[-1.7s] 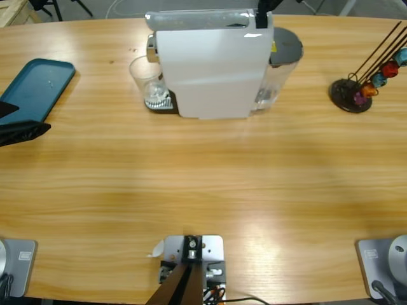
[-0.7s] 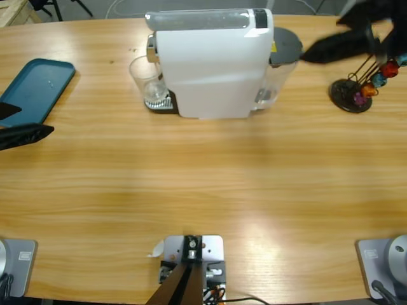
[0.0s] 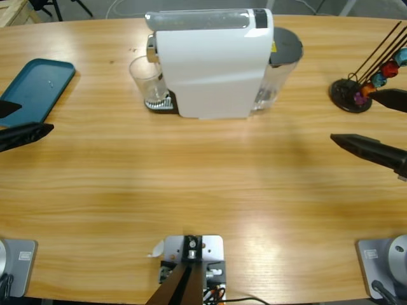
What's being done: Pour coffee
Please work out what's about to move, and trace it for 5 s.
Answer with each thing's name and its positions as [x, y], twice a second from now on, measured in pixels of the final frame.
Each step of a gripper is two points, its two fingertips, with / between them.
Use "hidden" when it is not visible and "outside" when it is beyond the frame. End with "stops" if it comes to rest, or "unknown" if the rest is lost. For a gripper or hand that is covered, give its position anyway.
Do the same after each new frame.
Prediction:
robot's left gripper: [4, 110]/[34, 133] [5, 109]/[36, 133] [6, 110]/[36, 134] [8, 111]/[35, 133] [11, 112]/[37, 135] [12, 113]/[38, 135] [12, 113]/[39, 135] [15, 114]/[41, 136] [16, 114]/[42, 137] [16, 114]/[42, 137] [15, 108]/[42, 132]
robot's right gripper: [350, 141]/[384, 100] [356, 145]/[390, 103] [344, 154]/[374, 112] [338, 155]/[368, 113] [336, 155]/[366, 113] [335, 157]/[365, 115] [335, 157]/[364, 115] [334, 159]/[362, 117] [331, 158]/[360, 116] stops

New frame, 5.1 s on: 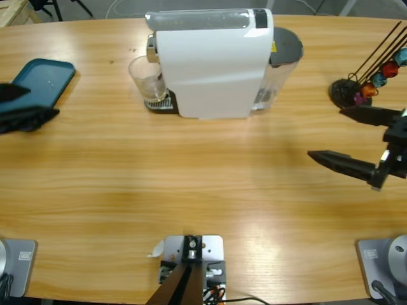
clear glass cup: [148, 79] [148, 79] [148, 79] [148, 79] [144, 80] [133, 81] [95, 75] [22, 84] [20, 85] stops
robot's left gripper: [12, 94]/[39, 119] [82, 75]/[108, 100] [120, 59]/[145, 83] [130, 67]/[154, 89] [136, 64]/[158, 84] [143, 76]/[154, 85] [87, 72]/[101, 79] [11, 93]/[28, 90] [2, 91]/[34, 82] outside/[22, 84] [3, 105]/[25, 127]

